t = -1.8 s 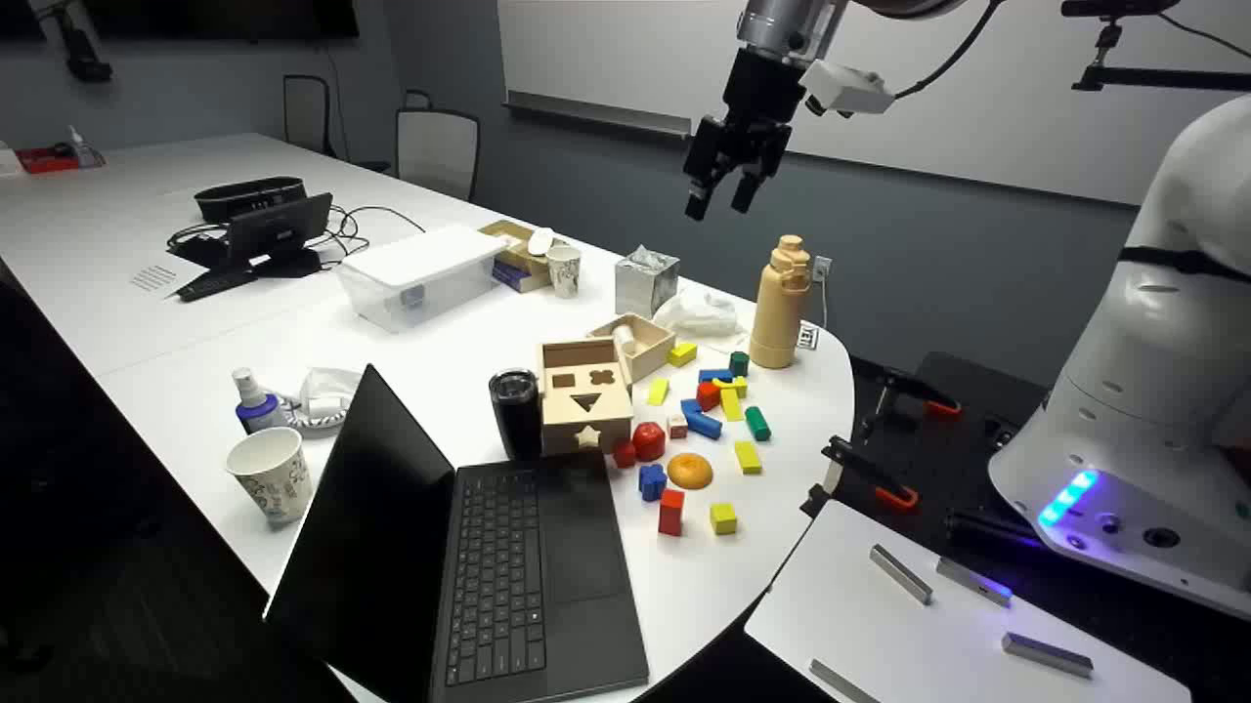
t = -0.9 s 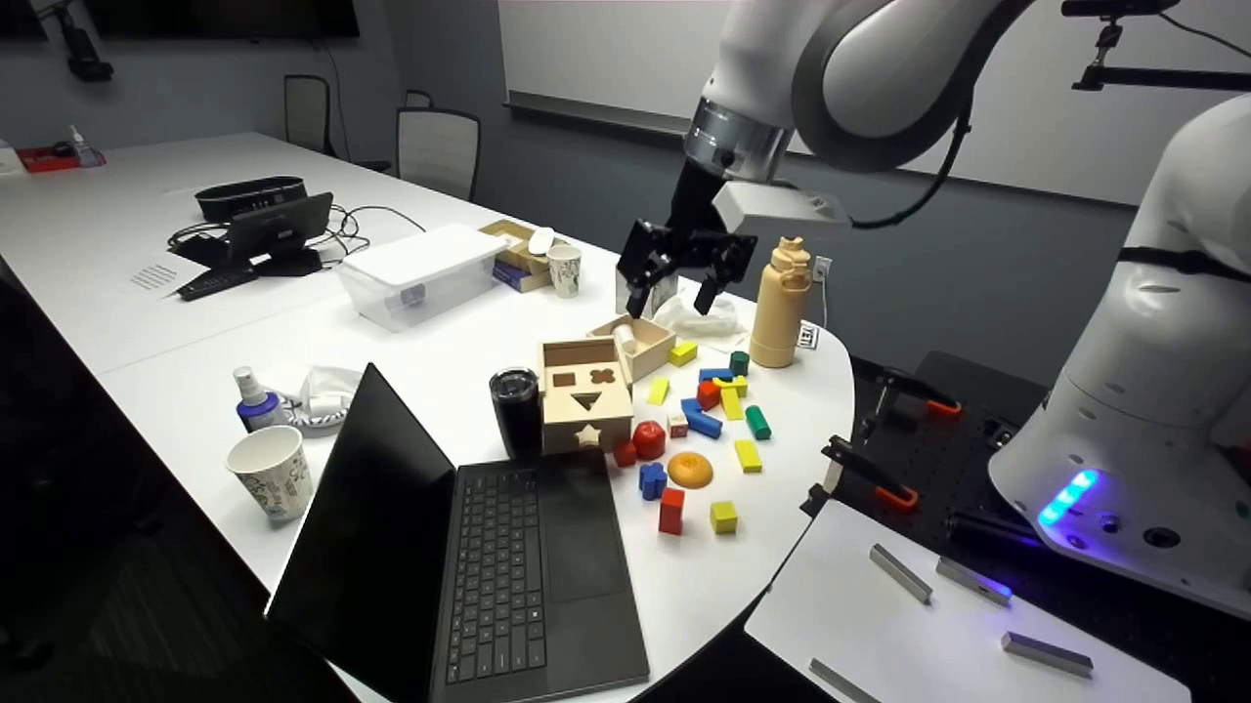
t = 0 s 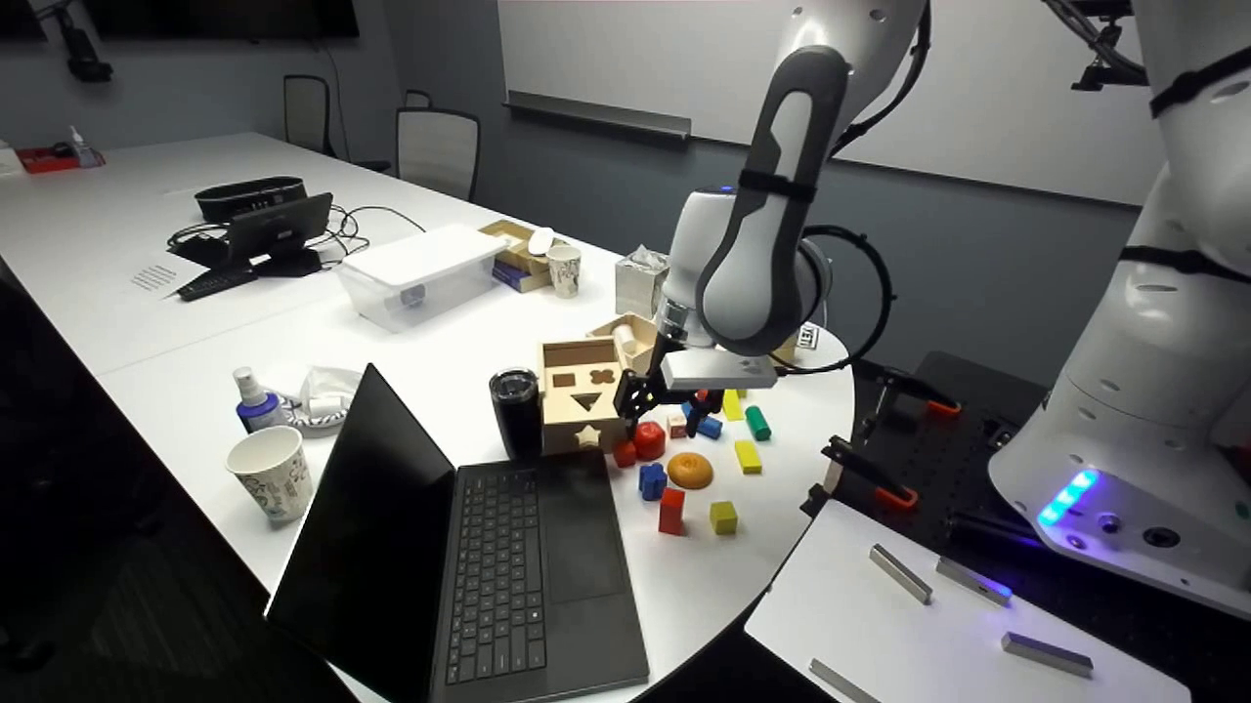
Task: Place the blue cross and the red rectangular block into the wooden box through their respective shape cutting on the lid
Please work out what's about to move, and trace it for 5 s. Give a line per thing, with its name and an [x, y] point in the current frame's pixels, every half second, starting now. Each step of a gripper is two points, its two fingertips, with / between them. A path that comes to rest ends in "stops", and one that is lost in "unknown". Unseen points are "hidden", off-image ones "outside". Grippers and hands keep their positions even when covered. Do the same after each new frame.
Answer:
blue cross block: [651, 482] [651, 482] [651, 482] [647, 479] [641, 474] [628, 448] [611, 370] [606, 337] [605, 336] [604, 343] [603, 351]
gripper: [687, 432]/[632, 435] [668, 470]/[613, 473] [669, 490]/[626, 492] [659, 487]/[635, 490] [649, 485]/[625, 490] [641, 467]/[615, 473] [617, 370]/[593, 375] [613, 335]/[588, 337] [618, 353]/[593, 354] stops

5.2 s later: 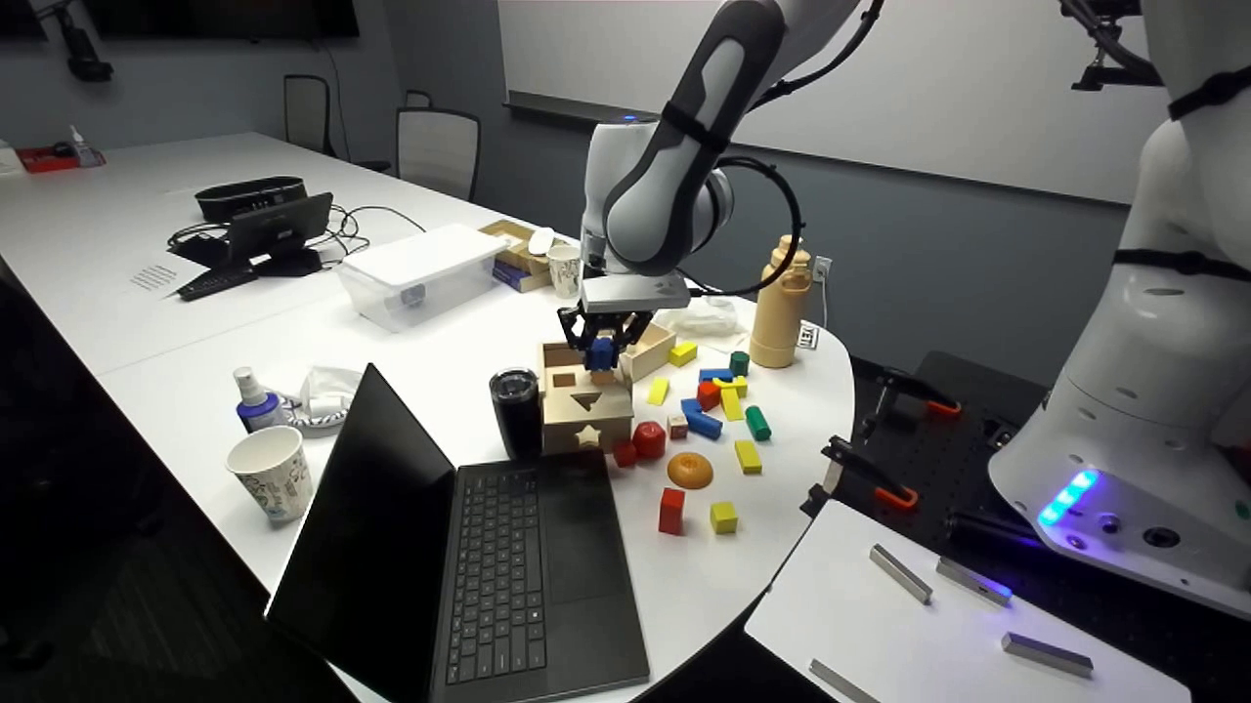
blue cross block: [602, 353] [602, 360] [602, 363] [602, 361] [602, 363] [602, 365] [604, 369] hidden [598, 430] stops
gripper: [611, 363]/[587, 366] [608, 370]/[585, 372] [613, 374]/[590, 376] [610, 372]/[587, 375] [613, 375]/[590, 378] [612, 375]/[589, 378] [617, 379]/[593, 383] [622, 375]/[585, 381] [625, 364]/[572, 372] [613, 360]/[555, 367] [657, 436]/[594, 438]

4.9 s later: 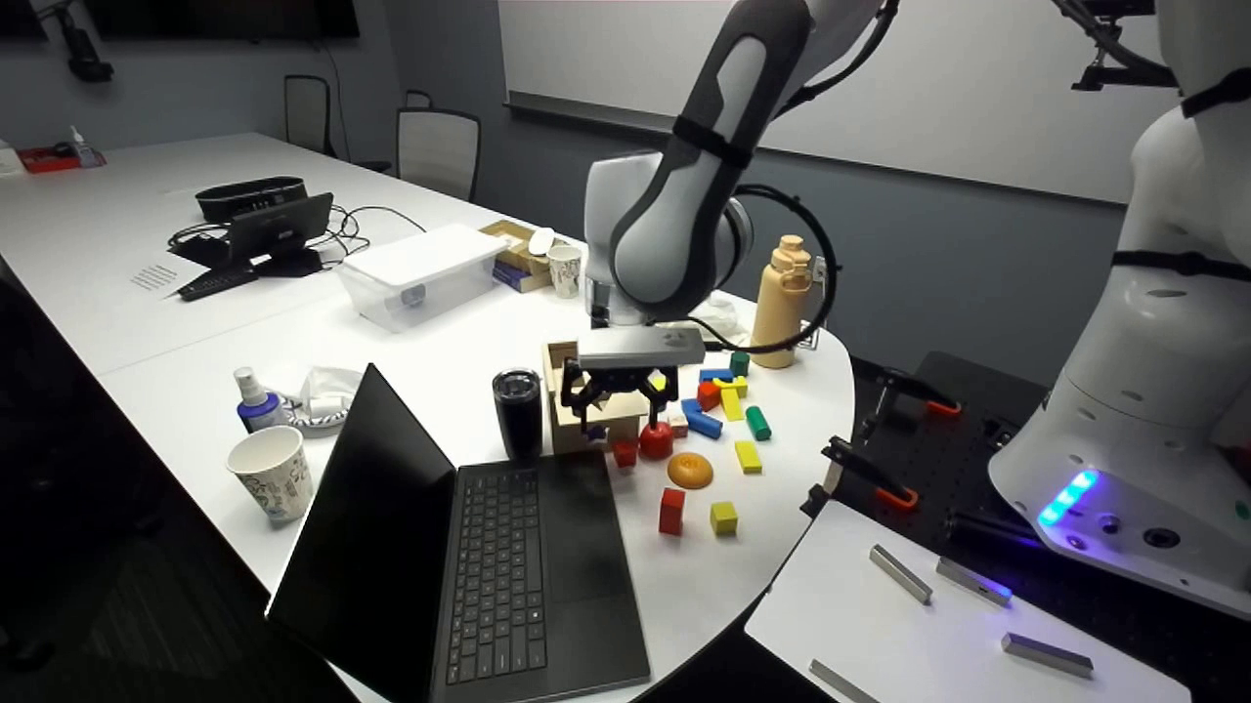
red rectangular block: [670, 512] [670, 512] [670, 512] [670, 512] [670, 512] [665, 501] [660, 489] [643, 428] [610, 345] [587, 340] [575, 355]
gripper: [648, 424]/[586, 427] [703, 489]/[637, 484] [709, 486]/[646, 480] [696, 483]/[635, 476] [694, 499]/[633, 491] [682, 511]/[649, 507] [671, 509]/[648, 507] [659, 433]/[635, 437] [618, 339]/[596, 342] [594, 338]/[573, 341] [582, 358]/[562, 361]

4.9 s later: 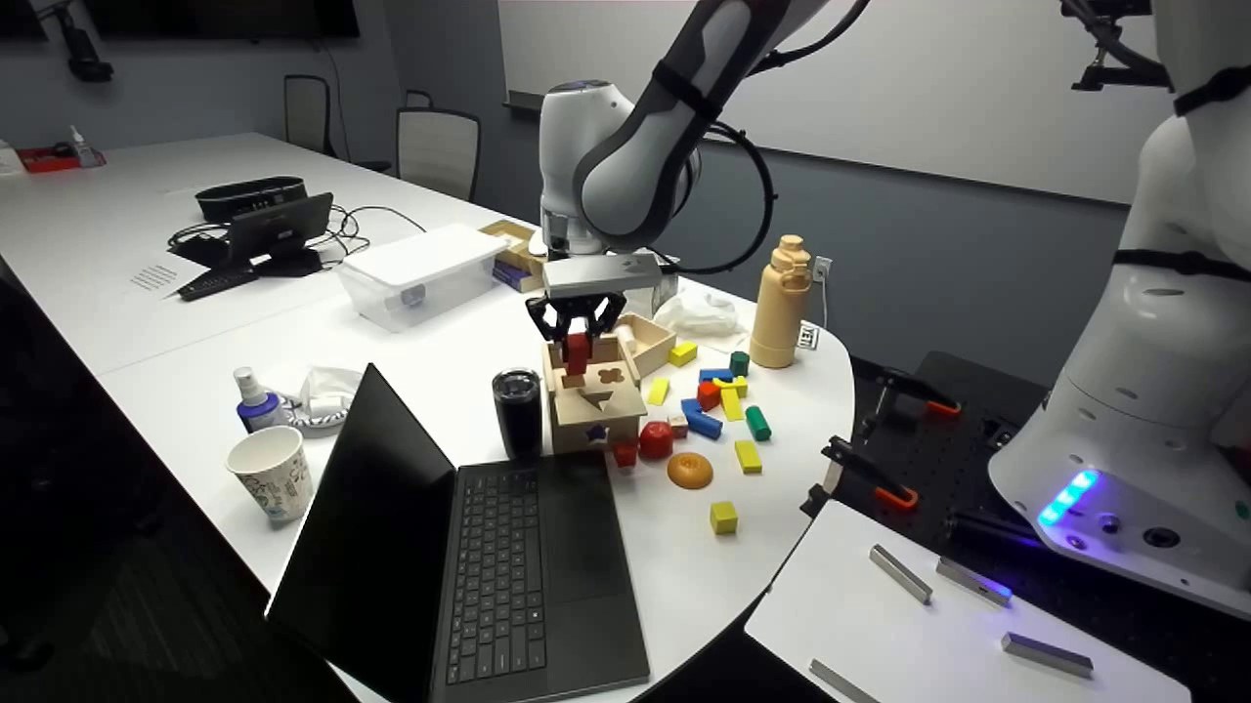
red rectangular block: [577, 353] [572, 360] [570, 363] [573, 363] [573, 364] [573, 365] [573, 367] [573, 382] [574, 402] hidden hidden
gripper: [585, 354]/[564, 357] [578, 363]/[558, 366] [579, 365]/[559, 368] [583, 364]/[564, 367] [581, 366]/[561, 369] [579, 366]/[560, 369] [581, 369]/[561, 372] [590, 374]/[560, 378] [595, 365]/[539, 371] [601, 427]/[538, 434] [628, 446]/[567, 453]

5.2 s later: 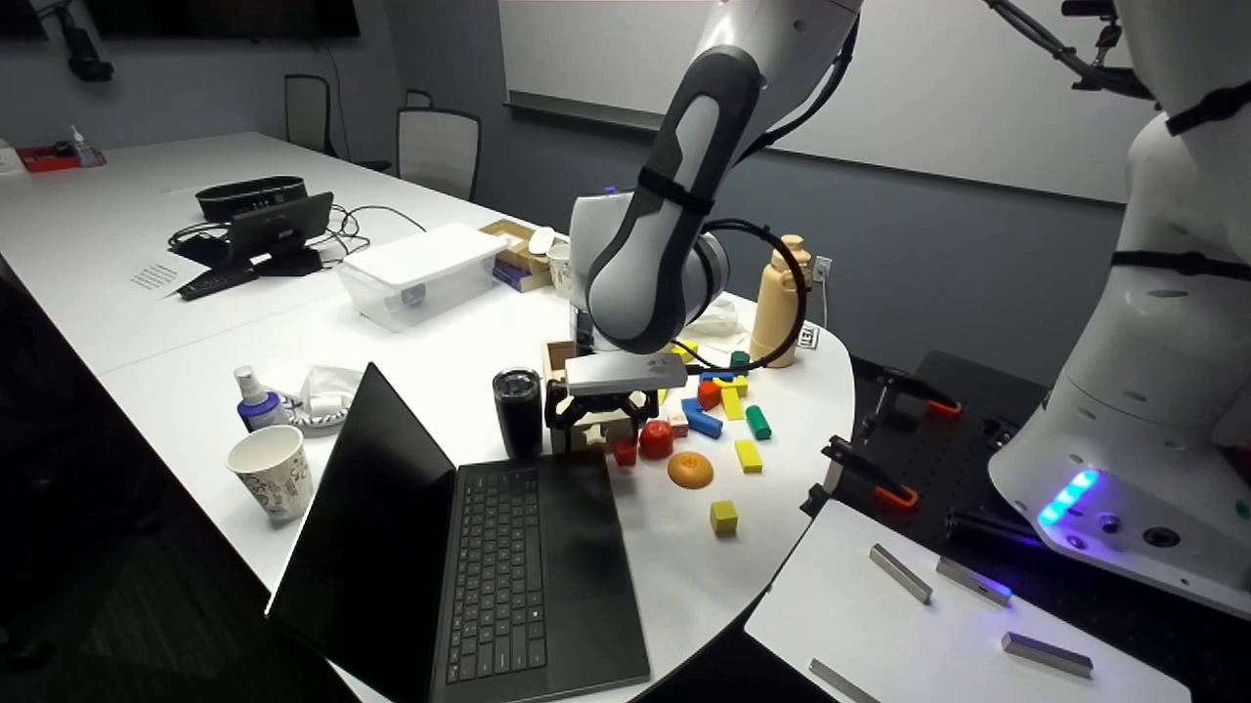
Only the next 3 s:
wooden lid with shape cutouts: [594, 394] [594, 394] [593, 383] [591, 372] stops
gripper: [630, 440]/[570, 446] [627, 432]/[569, 438] [627, 420]/[569, 426] [621, 404]/[566, 411] [617, 402]/[562, 408] [609, 405]/[553, 412] [586, 388]/[526, 396]

